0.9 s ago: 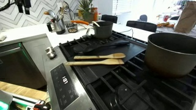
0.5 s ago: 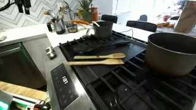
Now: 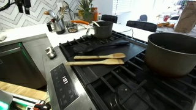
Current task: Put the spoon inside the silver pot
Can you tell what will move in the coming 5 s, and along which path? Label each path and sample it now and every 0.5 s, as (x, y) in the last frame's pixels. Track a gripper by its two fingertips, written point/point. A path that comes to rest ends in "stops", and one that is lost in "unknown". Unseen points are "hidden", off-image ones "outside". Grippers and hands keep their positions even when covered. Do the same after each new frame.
black slotted spoon: (105, 46) (105, 46) (105, 46) (105, 46) (105, 46) (105, 46) (105, 46) (105, 46) (93, 39) (71, 27) (50, 15)
gripper: (28, 15)/(22, 13) (36, 12)/(33, 9) (62, 16)/(61, 11) (82, 30)/(82, 25) (85, 30)/(84, 26) (94, 38)/(93, 32) (103, 46)/(101, 40) (107, 49)/(105, 45) (106, 47)/(105, 46) (87, 37)/(87, 36) (46, 17)/(46, 16)

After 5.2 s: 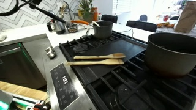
black slotted spoon: (41, 10) (41, 6) (43, 4) (44, 3) (49, 6) (51, 9) (52, 11) (51, 10) (51, 10) (49, 10) (47, 10)
gripper: (32, 9)/(32, 7) outside outside outside outside (45, 3)/(46, 3) (48, 6)/(50, 6) (50, 11)/(51, 11) (51, 15)/(52, 14) (49, 15)/(53, 13) (49, 12)/(52, 10)

